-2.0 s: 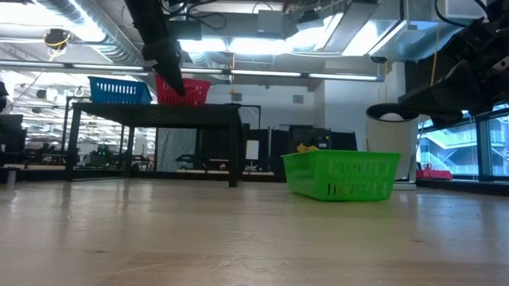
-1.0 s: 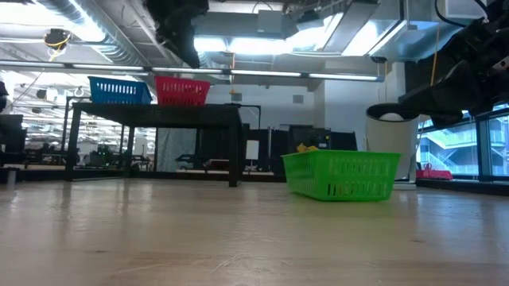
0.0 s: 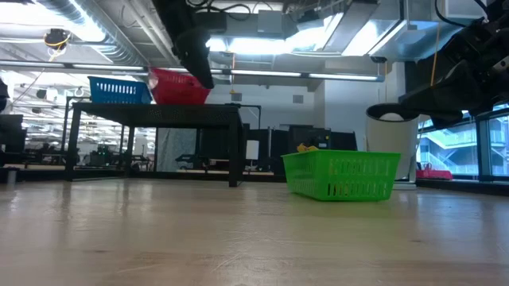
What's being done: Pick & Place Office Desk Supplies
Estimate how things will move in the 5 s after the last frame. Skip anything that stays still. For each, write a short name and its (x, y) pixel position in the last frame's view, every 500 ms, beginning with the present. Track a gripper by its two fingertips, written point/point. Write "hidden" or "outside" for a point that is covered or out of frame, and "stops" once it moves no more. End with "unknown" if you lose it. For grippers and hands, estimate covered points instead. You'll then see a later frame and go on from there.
robot's left gripper: (209, 88)/(211, 89) (205, 84)/(206, 85) (217, 67)/(221, 67) (219, 74)/(226, 72) (212, 92)/(218, 91) (204, 81)/(209, 80) (209, 83)/(214, 82) (204, 87)/(208, 87) (198, 89)/(203, 89) (195, 84)/(199, 83) (181, 82)/(184, 81)

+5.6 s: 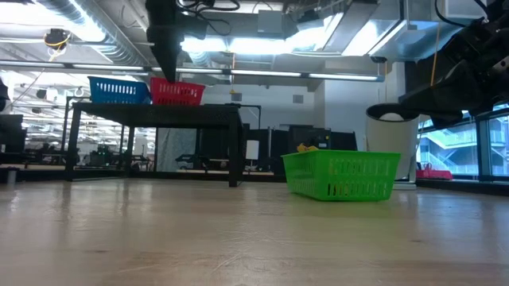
robot's left gripper: (172, 83)/(172, 84) (172, 85)/(171, 85) (171, 86)/(170, 86) (167, 86)/(167, 86) (163, 86)/(162, 86) (157, 86)/(157, 86) (157, 86)/(157, 86) (159, 85)/(158, 85) (181, 66)/(181, 66) (227, 57)/(225, 55) (228, 71)/(222, 72)

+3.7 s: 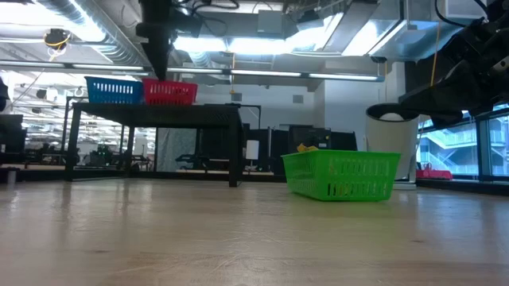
green plastic basket: (341, 175) (341, 175) (341, 175) (341, 175) (341, 175) (341, 175) (341, 175) (341, 175) (341, 175) (339, 171) (335, 166)
robot's left gripper: (162, 80)/(161, 81) (205, 57)/(204, 55) (238, 69)/(234, 70) (217, 55)/(211, 55) (173, 51)/(168, 51) (168, 34)/(168, 34) (171, 15)/(171, 15) (159, 18)/(159, 18) (156, 17)/(156, 17) (154, 19)/(154, 19) (137, 26)/(137, 26)
robot's right gripper: (402, 104)/(400, 106) (402, 104)/(400, 107) (402, 104)/(400, 107) (402, 104)/(400, 106) (399, 94)/(397, 96) (390, 93)/(390, 96) (379, 64)/(378, 68) (366, 85)/(359, 91) (367, 165)/(349, 158) (369, 168)/(354, 165) (363, 166)/(362, 166)

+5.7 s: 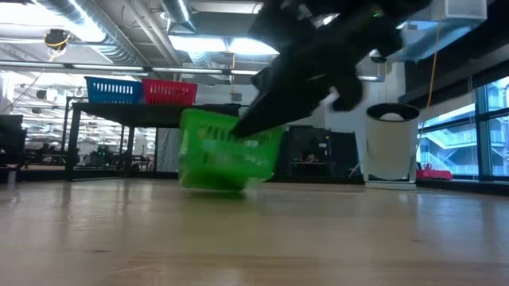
green plastic basket: (228, 151) (225, 165) (224, 171) stops
robot's left gripper: outside outside outside outside outside outside (201, 8)/(203, 3) (226, 77)/(228, 77) (269, 117)/(274, 120) (261, 135)/(268, 139) (255, 155)/(262, 160)
robot's right gripper: (238, 132)/(237, 132) (222, 145)/(222, 145) (291, 85)/(280, 90) (387, 104)/(373, 108) (403, 93)/(393, 99) (410, 97)/(399, 102) (391, 104)/(388, 108) stops

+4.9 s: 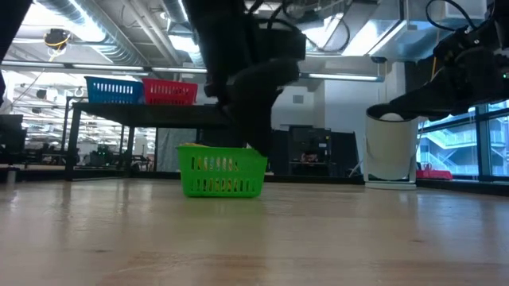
green plastic basket: (224, 171) (224, 171) (224, 171) (234, 163) (276, 127) (264, 105) (240, 87) (230, 85) (222, 87) (220, 92) (220, 92)
robot's left gripper: (258, 149)/(265, 154) (251, 161)/(258, 167) (245, 179)/(249, 186) (259, 185)/(259, 185) (298, 151)/(298, 151) (291, 63)/(291, 63) (245, 88)/(245, 88) (239, 94)/(239, 94) (233, 94)/(233, 94) stops

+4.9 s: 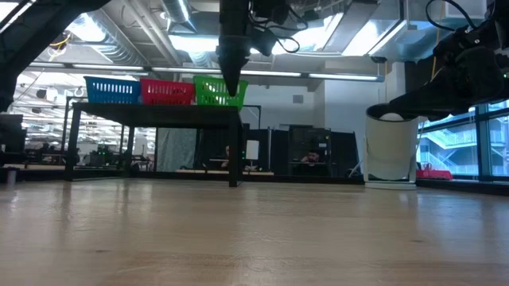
robot's left gripper: (231, 96)/(231, 96) (231, 95)/(231, 96) (230, 79)/(230, 80) (235, 49)/(235, 44) outside outside (173, 26)/(168, 8) outside outside outside (123, 14)/(103, 2)

